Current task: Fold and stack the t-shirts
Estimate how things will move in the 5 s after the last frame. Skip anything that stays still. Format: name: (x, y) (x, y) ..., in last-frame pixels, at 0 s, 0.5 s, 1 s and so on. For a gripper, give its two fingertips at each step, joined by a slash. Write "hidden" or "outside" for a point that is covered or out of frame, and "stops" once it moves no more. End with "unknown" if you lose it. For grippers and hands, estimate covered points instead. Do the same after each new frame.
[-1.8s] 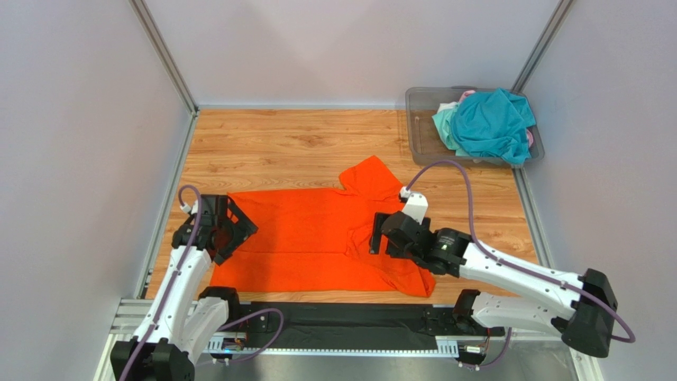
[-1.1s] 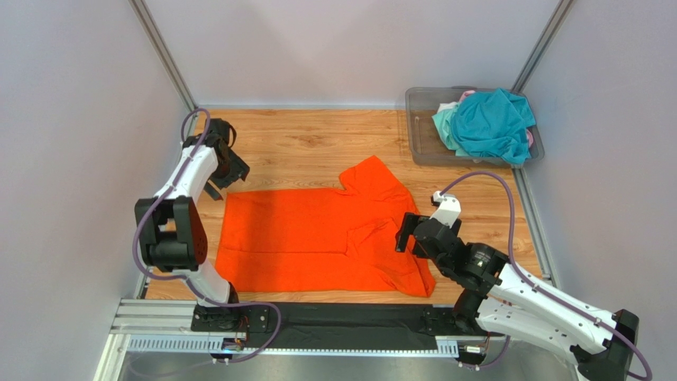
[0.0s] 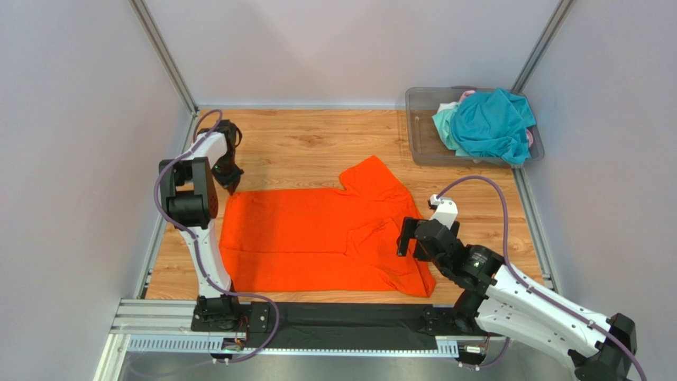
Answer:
orange t-shirt: (328, 236) (329, 236) (329, 236) (329, 236) (329, 236) (329, 236) (329, 238) (328, 244) (326, 250) stops
robot's left gripper: (231, 194)/(231, 194) (235, 211)/(235, 211) (239, 200)/(239, 200) (239, 199)/(239, 199) (240, 198)/(240, 198) (240, 198)/(240, 198) (241, 199)/(241, 199) (232, 205)/(232, 205) (223, 225)/(223, 225) (216, 228)/(216, 228) (215, 214)/(215, 214)
robot's right gripper: (399, 240)/(430, 242) (397, 239)/(428, 240) (370, 167)/(400, 173) (365, 143)/(390, 146) (370, 154)/(385, 154) (376, 158)/(379, 158) (382, 168)/(382, 168) (388, 189)/(388, 189) (400, 215)/(400, 215) (407, 224)/(407, 224) (406, 219)/(406, 219)

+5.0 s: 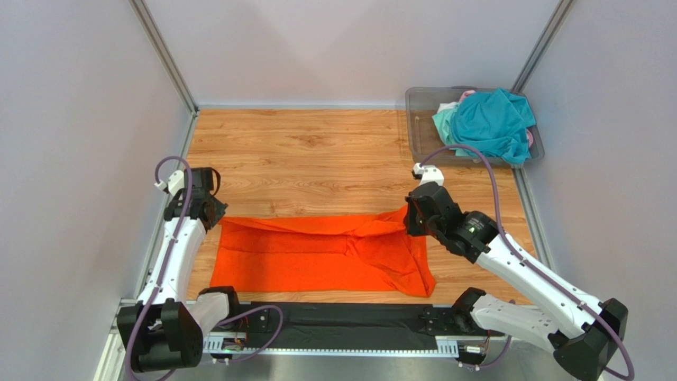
orange t-shirt: (326, 253) (326, 253) (326, 253) (326, 253) (326, 253) (326, 253) (326, 253) (324, 253) (322, 247) (318, 227) (326, 218)
robot's left gripper: (216, 216)/(216, 216) (217, 240)/(218, 238) (211, 247)/(230, 222) (241, 246)/(261, 225) (242, 246)/(261, 226) (241, 246)/(261, 226) (241, 246)/(261, 226) (237, 235)/(258, 216) (258, 249)/(282, 233) (271, 248)/(294, 235) (301, 253)/(324, 242)
robot's right gripper: (406, 220)/(406, 220) (408, 252)/(410, 252) (387, 261)/(415, 261) (362, 243)/(390, 238) (345, 254)/(371, 246) (326, 283)/(351, 269) (334, 272)/(362, 259) (369, 268)/(398, 271) (372, 249)/(397, 260) (367, 196)/(391, 205) (355, 166)/(380, 170)

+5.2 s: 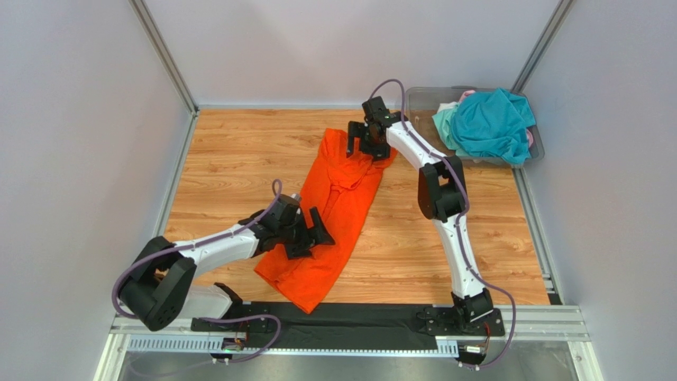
orange t-shirt: (329, 215) (334, 218) (334, 218) (334, 218) (338, 206) (342, 196) (343, 196) (343, 196) (343, 196) (342, 198) (337, 214)
robot's left gripper: (311, 254)/(334, 243) (327, 269)/(352, 260) (290, 252)/(318, 244) (264, 271)/(292, 265) (273, 277)/(300, 273) (283, 276)/(309, 273) (294, 270)/(309, 267) (309, 268)/(309, 268) (308, 270)/(308, 270) (307, 273)/(307, 273) (300, 296)/(300, 296)
robot's right gripper: (351, 157)/(375, 160) (343, 144)/(366, 148) (341, 138)/(369, 138) (319, 240)/(348, 232) (324, 230)/(353, 224) (337, 219)/(365, 208) (359, 265)/(386, 259) (353, 275)/(381, 270) (367, 277)/(380, 276) (378, 282)/(378, 282) (375, 298)/(375, 298)

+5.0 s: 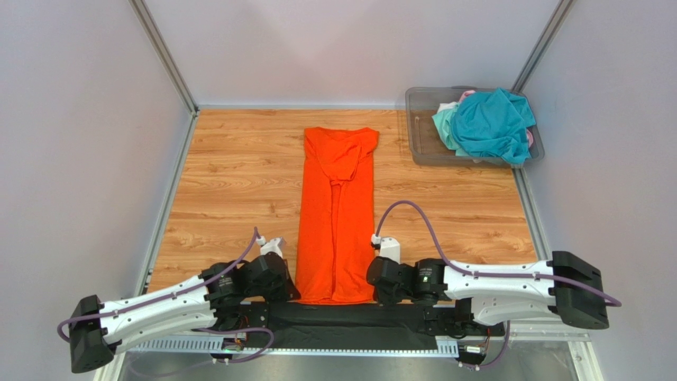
orange t-shirt: (336, 216) (336, 204) (337, 191) (337, 186) stops
robot's left gripper: (299, 296)/(299, 296) (301, 269)/(301, 269) (303, 230)/(303, 230) (308, 199)/(308, 199) (310, 188)/(310, 188) (306, 189)/(310, 188) (281, 198)/(309, 192) (264, 249)/(291, 241) (264, 255)/(290, 247) stops
robot's right gripper: (375, 297)/(375, 297) (370, 260)/(370, 260) (373, 221)/(373, 221) (372, 194)/(372, 194) (373, 183)/(373, 183) (373, 186)/(374, 186) (349, 188)/(377, 186) (317, 210)/(342, 204) (313, 203)/(338, 196) (311, 172)/(337, 168) (335, 171)/(364, 170)

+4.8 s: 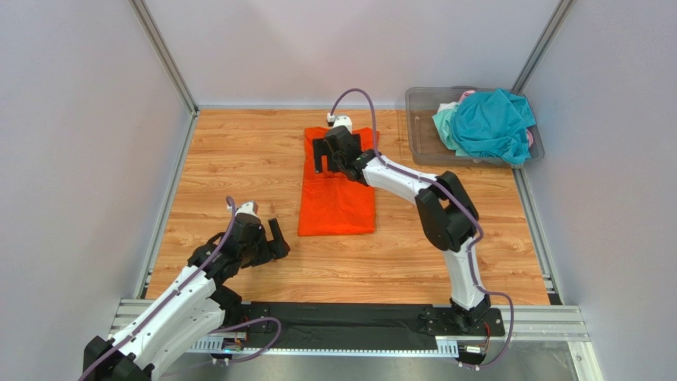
orange t-shirt: (337, 182) (337, 182) (337, 182) (339, 181) (338, 185) (332, 204) (338, 230) (339, 240) stops
robot's left gripper: (262, 256)/(288, 248) (274, 250)/(298, 241) (293, 235)/(303, 231) (306, 228)/(306, 228) (305, 231)/(305, 231) (293, 251)/(293, 251) (285, 253)/(285, 253) (281, 243)/(281, 243) (289, 225)/(289, 225) (296, 213)/(296, 213) (304, 208)/(304, 208)
robot's right gripper: (320, 162)/(347, 159) (357, 200)/(386, 204) (358, 210)/(385, 214) (363, 221)/(383, 224) (371, 230)/(375, 230) (366, 253)/(366, 253) (364, 278)/(364, 278) (364, 282)/(364, 282) (372, 256)/(372, 256) (377, 239)/(377, 239) (381, 229)/(381, 229)

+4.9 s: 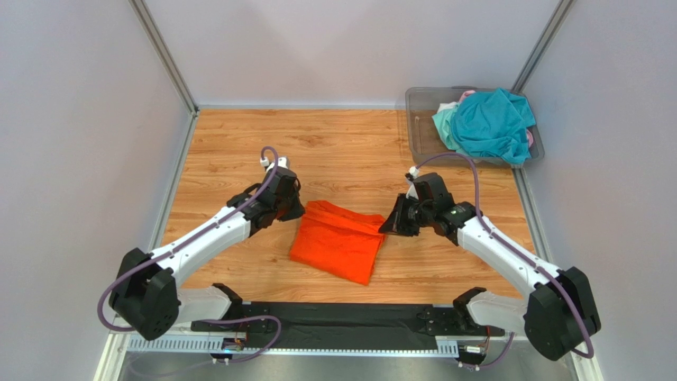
orange t-shirt: (337, 241) (338, 240) (338, 240) (339, 241) (342, 245) (341, 246) (336, 248) (353, 240) (400, 225) (451, 202) (473, 194)
robot's left gripper: (302, 209)/(302, 209) (290, 209)/(314, 204) (297, 216)/(323, 211) (305, 251)/(329, 248) (314, 262)/(337, 260) (296, 245)/(322, 243) (268, 252)/(297, 247) (264, 255)/(293, 249) (265, 250)/(294, 245) (268, 245)/(297, 242) (268, 244)/(298, 241)
robot's right gripper: (380, 230)/(380, 230) (379, 221)/(392, 226) (357, 226)/(380, 230) (354, 228)/(380, 234) (354, 227)/(380, 230) (364, 222)/(391, 222) (353, 237)/(378, 233) (358, 231)/(361, 231) (429, 215)/(432, 215) (477, 189)/(480, 189) (496, 179)/(498, 179)

